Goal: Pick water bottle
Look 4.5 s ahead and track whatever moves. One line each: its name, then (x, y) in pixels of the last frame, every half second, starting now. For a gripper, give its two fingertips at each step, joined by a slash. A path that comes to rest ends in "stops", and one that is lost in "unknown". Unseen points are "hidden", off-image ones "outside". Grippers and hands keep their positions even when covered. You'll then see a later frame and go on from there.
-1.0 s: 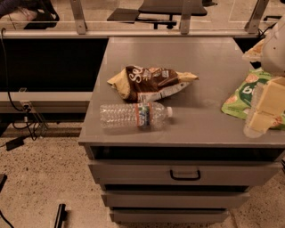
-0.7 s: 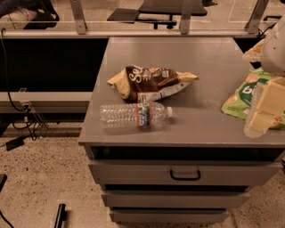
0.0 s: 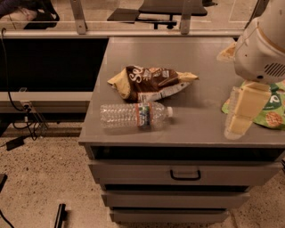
clear plastic water bottle: (135, 115) (135, 115) (135, 115) (135, 115) (135, 115) (135, 117) (135, 119) (136, 117) (139, 108) (145, 84)
robot gripper: (232, 136)/(219, 58) (199, 140)/(177, 67) (171, 137)/(150, 81) (156, 135)/(141, 97) (151, 135)/(137, 99) (148, 133)/(137, 103) (146, 131)/(137, 107) (145, 127)/(138, 106) (147, 118)/(140, 97) (153, 95)/(146, 74)

